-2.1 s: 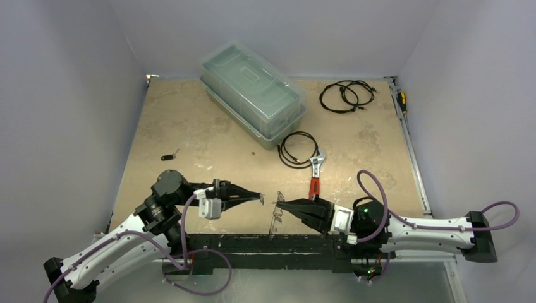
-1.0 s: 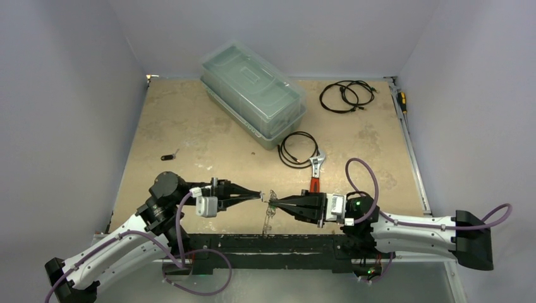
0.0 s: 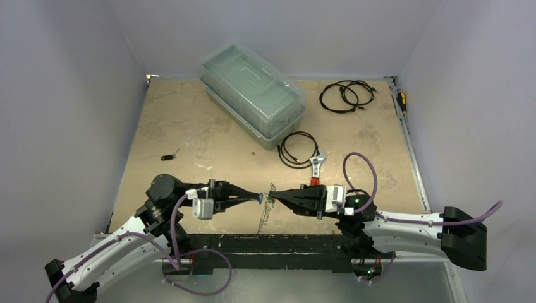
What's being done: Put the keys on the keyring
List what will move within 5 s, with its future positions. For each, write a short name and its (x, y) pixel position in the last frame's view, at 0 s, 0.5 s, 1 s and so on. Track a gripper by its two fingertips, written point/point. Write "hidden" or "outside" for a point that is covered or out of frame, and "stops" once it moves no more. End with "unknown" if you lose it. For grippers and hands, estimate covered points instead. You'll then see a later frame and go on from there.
key with blue tag: (260, 198) (260, 198) (260, 198) (260, 198) (260, 199) (260, 199) (262, 206) (264, 214) (266, 221) stops
robot's right gripper: (270, 193)/(270, 193) (270, 199)/(270, 199) (263, 201)/(263, 201) (264, 200)/(264, 200) (265, 197)/(265, 197) (265, 197)/(265, 197) (264, 196)/(264, 196) (261, 195)/(261, 195) (261, 196)/(261, 196) (259, 197)/(259, 197) (271, 186)/(275, 167)

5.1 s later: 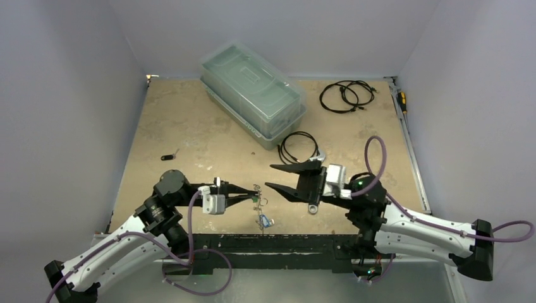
metal keyring with green tag: (260, 206) (260, 205) (258, 205) (258, 204) (256, 202) (259, 198) (269, 191) (279, 198) (276, 202) (272, 208) (268, 207)
robot's left gripper: (259, 193)/(259, 195) (258, 193)/(258, 195) (257, 192)/(257, 194) (257, 192)/(257, 193) (257, 191)/(257, 192) (255, 184)/(256, 195) (251, 176)/(253, 191) (256, 179)/(258, 187) (264, 177)/(265, 186) (263, 181)/(263, 191) (263, 186)/(263, 195)
robot's right gripper: (265, 182)/(269, 166) (258, 192)/(260, 182) (259, 195)/(260, 187) (257, 197)/(257, 191) (256, 192)/(256, 190) (259, 185)/(259, 185) (272, 179)/(272, 179) (285, 179)/(285, 179) (279, 192)/(279, 192) (271, 194)/(271, 194) (268, 195)/(268, 195)

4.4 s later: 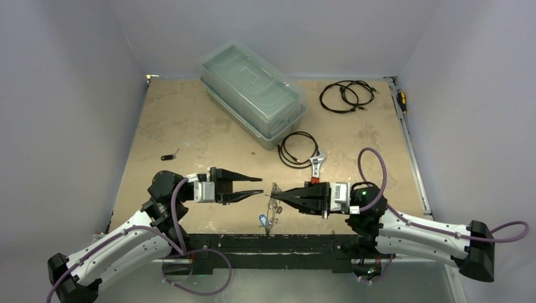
metal keyring with green tag: (273, 208) (268, 207) (264, 206) (262, 216) (268, 196) (256, 197) (260, 196) (259, 197) (257, 197) (260, 195) (263, 192)
robot's left gripper: (263, 180)/(263, 190) (263, 185)/(263, 195) (264, 187)/(264, 197) (265, 192)/(264, 193) (262, 182)/(262, 184) (257, 180)/(257, 181) (256, 181)/(257, 182) (257, 181)/(257, 183) (255, 183)/(256, 184) (254, 180)/(255, 187) (244, 168)/(248, 189)
robot's right gripper: (272, 195)/(272, 195) (268, 195)/(268, 195) (267, 195)/(267, 195) (265, 194)/(265, 194) (263, 184)/(267, 164) (258, 184)/(260, 173) (258, 182)/(259, 176) (257, 182)/(257, 179) (256, 182)/(256, 179) (256, 181)/(256, 181) (264, 177)/(264, 177)

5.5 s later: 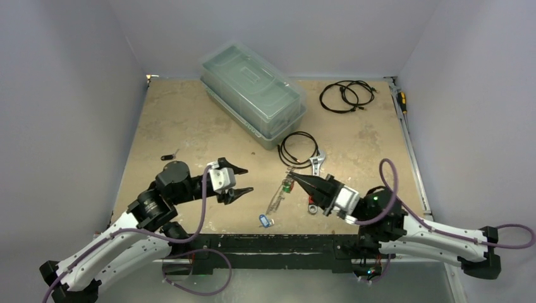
metal keyring with green tag: (281, 192) (285, 194) (289, 193) (292, 190) (294, 187) (298, 191) (300, 188) stops
robot's left gripper: (249, 172)/(253, 188) (255, 180)/(260, 189) (258, 197)/(264, 201) (263, 208)/(268, 213) (269, 216)/(273, 221) (265, 219)/(269, 225) (269, 218)/(273, 223) (270, 220)/(273, 223) (272, 219)/(272, 220) (269, 214)/(273, 222) (270, 216)/(273, 228)
robot's right gripper: (289, 173)/(289, 173) (301, 177)/(301, 177) (301, 177)/(301, 177) (304, 173)/(304, 173) stops

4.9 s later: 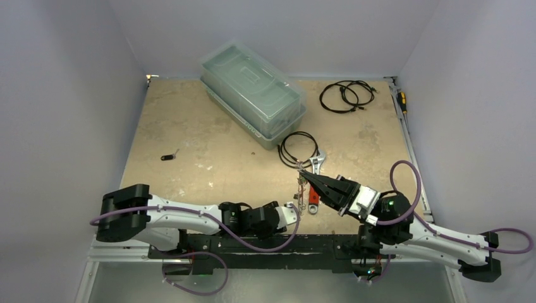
robot's left gripper: (269, 216)/(273, 228) (270, 213)/(272, 225) (269, 212)/(270, 224) (270, 217)/(270, 225) (270, 220)/(270, 221) (272, 213)/(272, 219) (272, 211)/(272, 219) (276, 215)/(276, 219) (277, 216)/(277, 217) (278, 205)/(278, 220) (274, 211)/(273, 225)

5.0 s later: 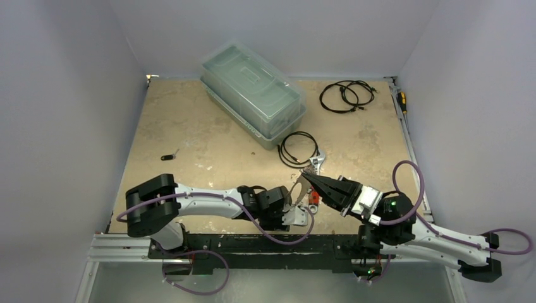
metal keyring with green tag: (301, 190) (301, 191) (293, 189) (291, 183) (295, 183) (297, 184) (293, 185) (294, 186) (293, 187) (291, 185) (290, 183)
robot's left gripper: (274, 211)/(273, 225) (278, 215)/(278, 216) (275, 211)/(275, 212) (272, 199)/(277, 216) (276, 204)/(293, 212) (272, 213)/(284, 216) (272, 213)/(278, 215) (275, 214)/(278, 214) (277, 213)/(278, 213) (277, 217)/(278, 218) (273, 221)/(274, 222)
robot's right gripper: (302, 173)/(302, 173) (302, 173)/(302, 173) (302, 173)/(302, 173) (303, 171)/(303, 171) (303, 170)/(303, 170) (304, 169)/(304, 169) (302, 170)/(302, 170) (301, 170)/(301, 170) (301, 171)/(301, 171) (308, 169)/(308, 169) (313, 164)/(313, 164)

